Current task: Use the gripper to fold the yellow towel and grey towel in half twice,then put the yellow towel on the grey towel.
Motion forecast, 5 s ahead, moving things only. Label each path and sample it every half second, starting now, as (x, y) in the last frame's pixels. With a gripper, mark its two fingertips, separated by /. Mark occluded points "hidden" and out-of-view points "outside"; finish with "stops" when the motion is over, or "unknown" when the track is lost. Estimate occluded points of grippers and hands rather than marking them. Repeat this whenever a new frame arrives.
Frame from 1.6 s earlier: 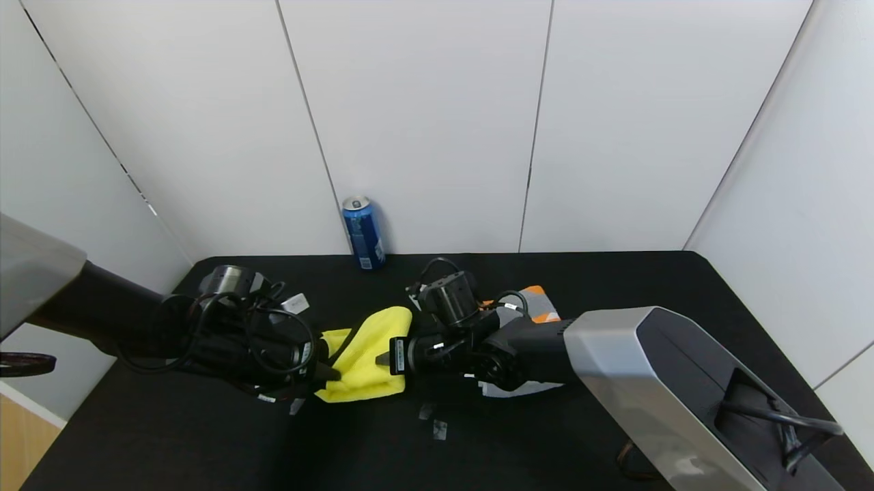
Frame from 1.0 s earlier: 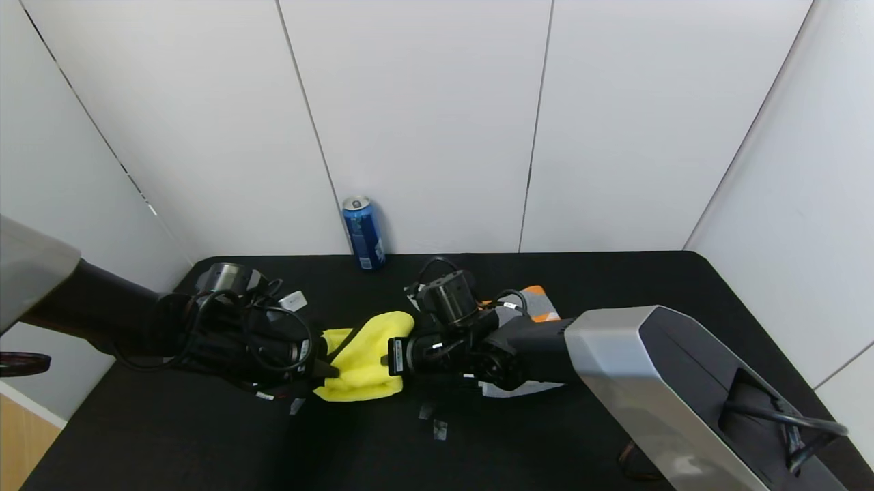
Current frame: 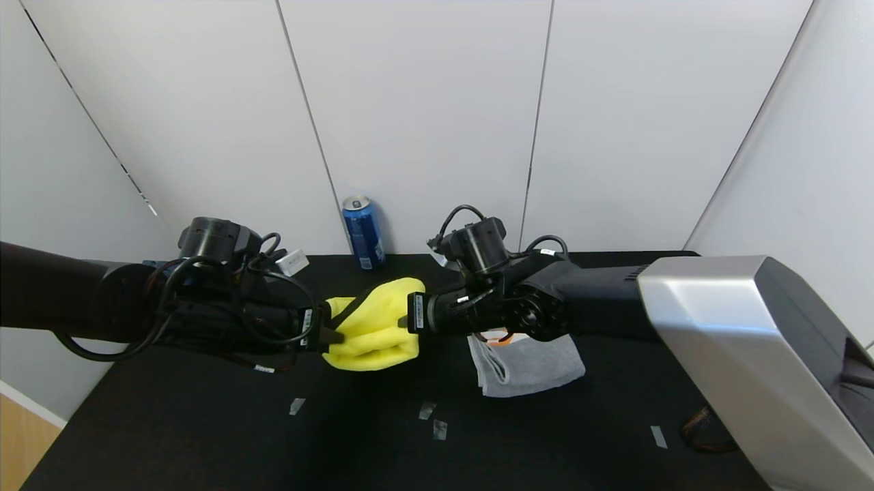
yellow towel: (374, 326) (413, 312) (450, 303) (485, 301) (515, 303) (526, 316) (528, 330) (529, 340) stops
robot's left gripper: (333, 341)/(337, 341) (366, 326)/(370, 327) (415, 318)/(419, 319) (454, 316)/(458, 317) (477, 327)/(481, 328) (489, 345)/(493, 347) (495, 368)/(499, 370) (492, 378)/(499, 381) (478, 369)/(515, 387) (470, 357)/(521, 380) (456, 347)/(514, 374)
robot's right gripper: (406, 322)/(409, 322) (442, 300)/(446, 300) (488, 294)/(491, 295) (527, 288)/(530, 289) (555, 292)/(558, 293) (568, 306)/(571, 307) (568, 323)/(571, 323) (570, 327)/(579, 328) (555, 324)/(585, 329) (557, 317)/(595, 324) (558, 311)/(601, 318)

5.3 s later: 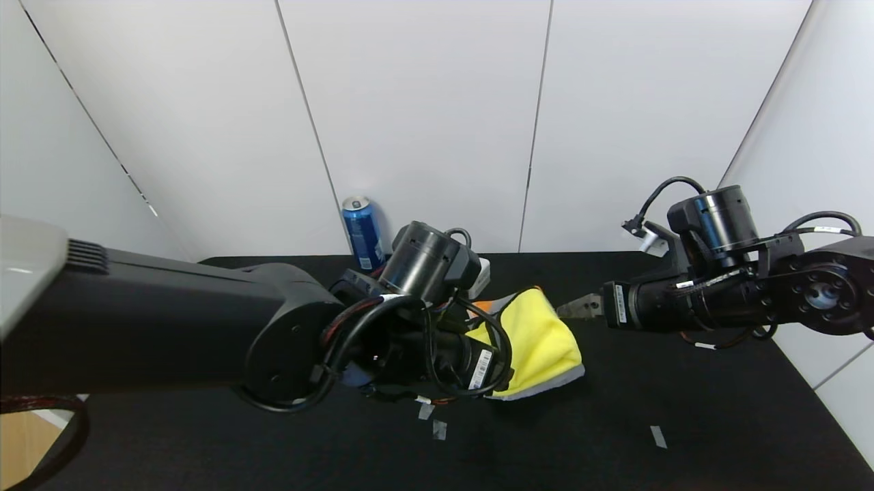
robot's left gripper: (442, 341)/(505, 371) (410, 345)/(483, 383) (339, 357)/(418, 403) (221, 393)/(304, 448) (65, 437)/outside outside outside outside outside outside outside
robot's right gripper: (564, 313)/(610, 320) (586, 336)/(640, 337) (636, 352)/(695, 350) (745, 338)/(802, 349) outside outside outside outside outside outside outside

